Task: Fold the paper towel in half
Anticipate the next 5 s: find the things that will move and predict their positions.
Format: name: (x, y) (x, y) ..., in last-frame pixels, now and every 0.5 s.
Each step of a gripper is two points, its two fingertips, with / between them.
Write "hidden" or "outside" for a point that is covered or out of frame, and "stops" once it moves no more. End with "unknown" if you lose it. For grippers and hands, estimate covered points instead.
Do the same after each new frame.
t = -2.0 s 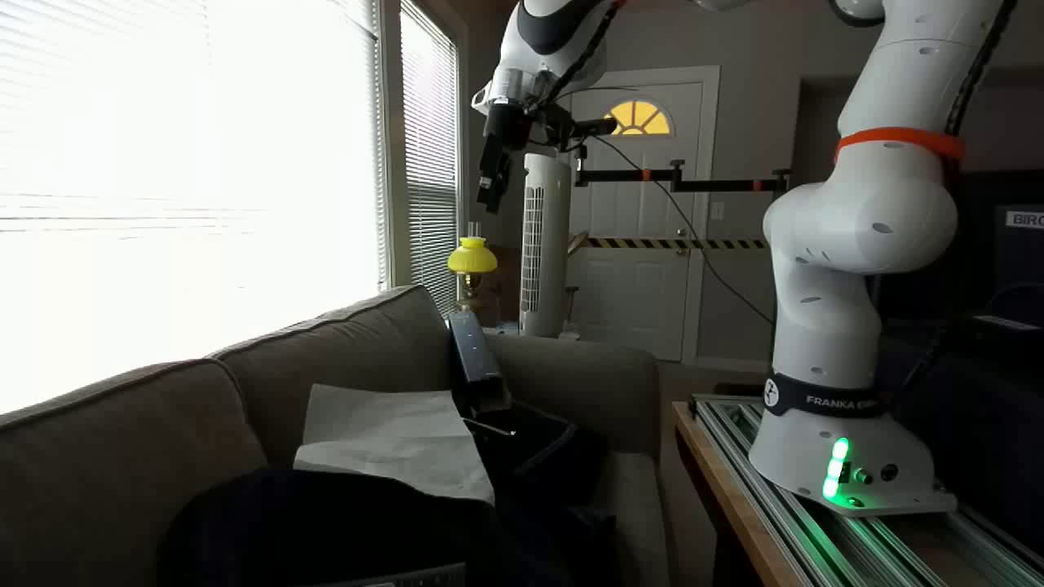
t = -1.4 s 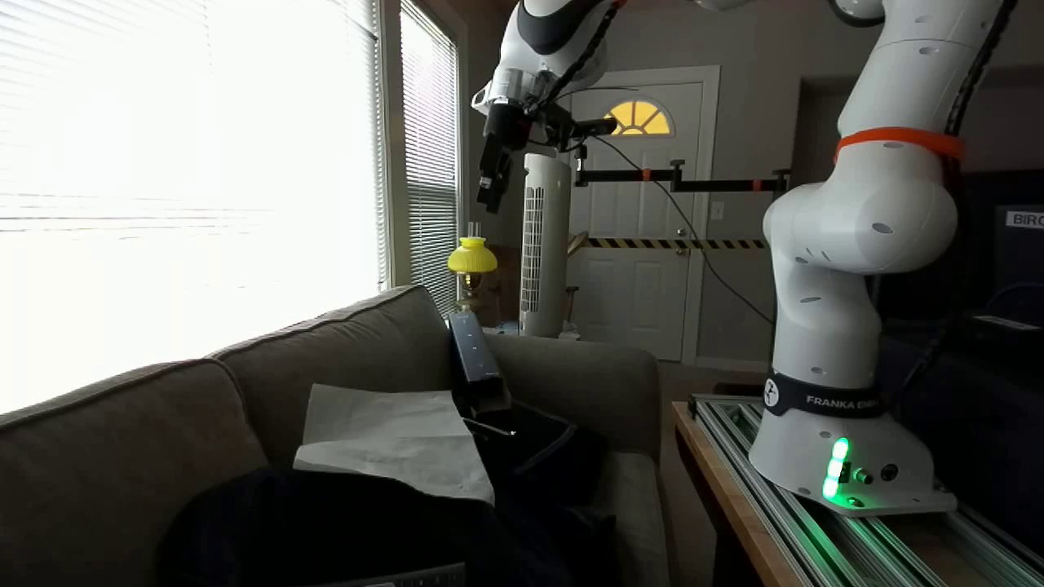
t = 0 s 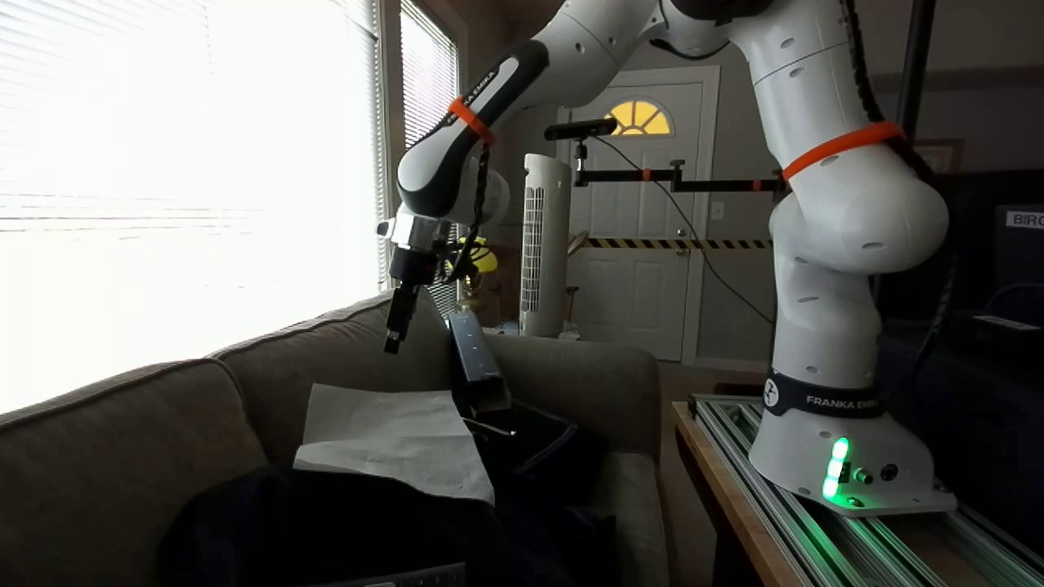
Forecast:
white paper towel: (391, 439) (391, 439) (391, 439) (391, 439) (391, 439) (391, 439) (391, 439) (391, 439) (390, 439) (364, 429) (290, 385)
gripper: (398, 341)/(392, 353) (395, 377)/(392, 388) (403, 397)/(402, 407) (405, 401)/(404, 410) (400, 399)/(398, 408) (391, 417)/(389, 428) (391, 431)/(389, 440) (392, 440)/(391, 447) (386, 440)/(386, 440) (375, 425)/(375, 425) (303, 318)/(303, 318)

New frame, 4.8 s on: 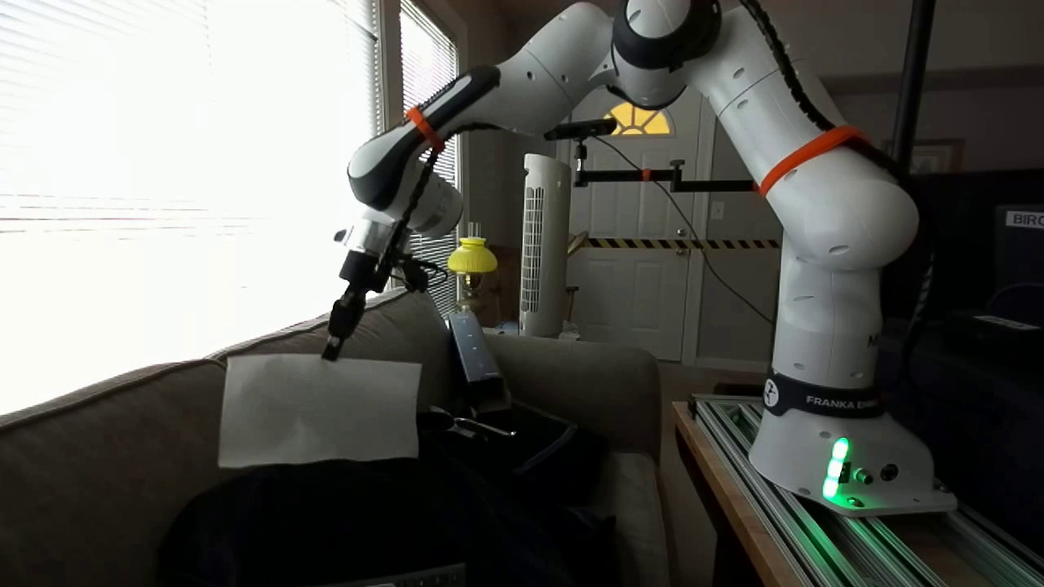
white paper towel: (320, 411) (246, 345) (261, 386) (273, 431) (297, 425) (321, 417) (341, 412) (341, 433) (338, 445) stops
gripper: (331, 362)/(331, 362) (276, 300)/(276, 300) (271, 418)/(271, 418) (314, 488)/(315, 489) (340, 467)/(347, 474) (359, 394)/(377, 403) (380, 356)/(401, 360) (388, 380)/(410, 386) (374, 402)/(394, 417) (343, 410)/(356, 437) (348, 420)/(360, 449)

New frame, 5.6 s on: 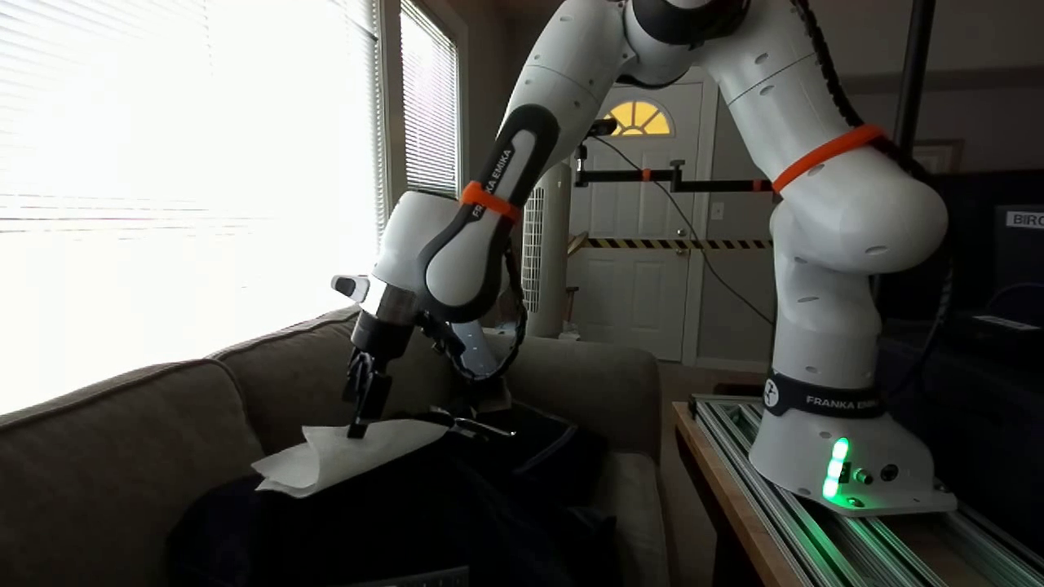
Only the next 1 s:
white paper towel: (344, 453) (352, 463) (359, 471)
gripper: (347, 402)/(355, 435) (392, 384)/(405, 401) (418, 334)/(423, 343)

